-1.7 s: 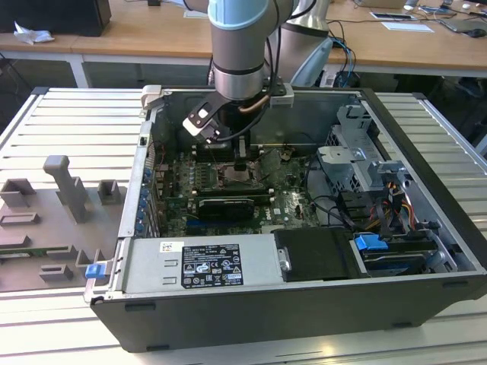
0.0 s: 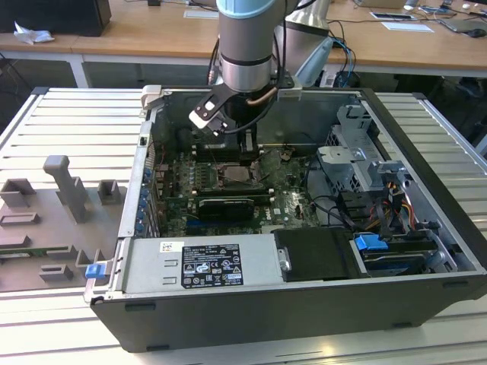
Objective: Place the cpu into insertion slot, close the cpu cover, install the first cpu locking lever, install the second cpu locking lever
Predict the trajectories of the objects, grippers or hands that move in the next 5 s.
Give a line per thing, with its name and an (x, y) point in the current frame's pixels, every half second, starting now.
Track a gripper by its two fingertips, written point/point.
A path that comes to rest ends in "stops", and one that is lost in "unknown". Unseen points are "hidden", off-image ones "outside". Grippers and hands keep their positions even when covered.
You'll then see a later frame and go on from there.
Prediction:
gripper: (245, 165)/(245, 165) (246, 162)/(246, 161) (248, 153)/(248, 152) (253, 150)/(253, 150) (257, 149)/(257, 149) (260, 149)/(260, 149) (263, 149)/(263, 149) (265, 149)/(265, 149) (269, 149)/(269, 149) (271, 150)/(271, 150) (276, 150)/(276, 150)

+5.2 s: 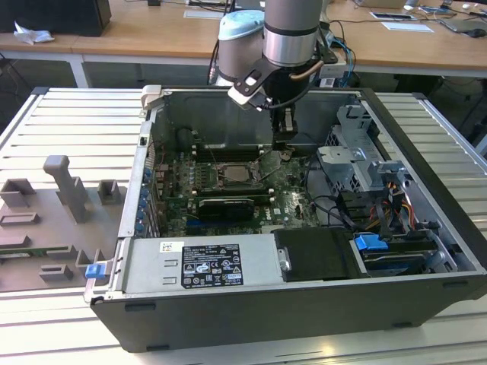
gripper: (277, 150)/(277, 150) (281, 151)/(281, 151) (285, 153)/(285, 153) (287, 155)/(287, 154) (289, 157)/(289, 157) (287, 159)/(287, 158) (284, 159)/(284, 158) (283, 159)/(283, 158) (281, 159)/(281, 158) (277, 159)/(277, 159) (274, 159)/(274, 159)

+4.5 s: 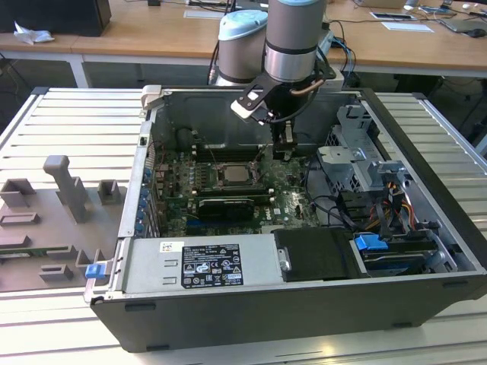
metal cpu socket cover: (262, 163) (259, 163) (256, 163) (252, 163) (249, 163) (246, 165) (241, 167) (239, 170) stops
gripper: (277, 159)/(277, 159) (274, 159)/(274, 159) (266, 159)/(266, 159) (260, 160)/(260, 159) (257, 161)/(257, 161) (252, 165)/(252, 165) (241, 167)/(241, 167) (236, 170)/(236, 169) (231, 172)/(231, 172) (229, 174)/(229, 174) (228, 175)/(228, 175)

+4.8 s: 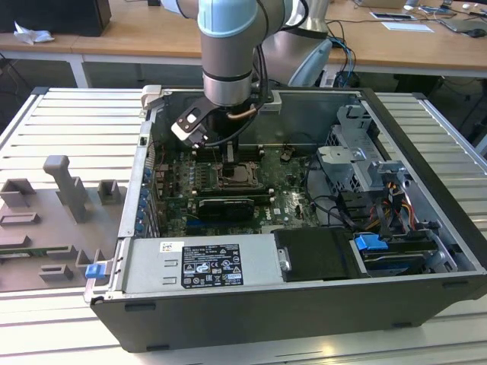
gripper: (228, 175)/(228, 175) (228, 174)/(228, 174) (228, 171)/(228, 171) (233, 171)/(233, 171) (237, 171)/(237, 171) (237, 171)/(237, 171) (237, 169)/(237, 169) (238, 166)/(238, 166) (239, 151)/(239, 150) stops

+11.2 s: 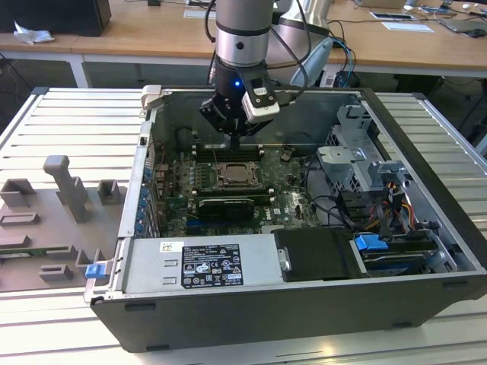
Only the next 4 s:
gripper: (235, 150)/(234, 150) (234, 150)/(234, 150) (234, 150)/(234, 150) (234, 150)/(234, 150) (233, 150)/(233, 150) (233, 150)/(233, 150) (231, 150)/(231, 150) (225, 150)/(225, 150) (215, 150)/(215, 149)

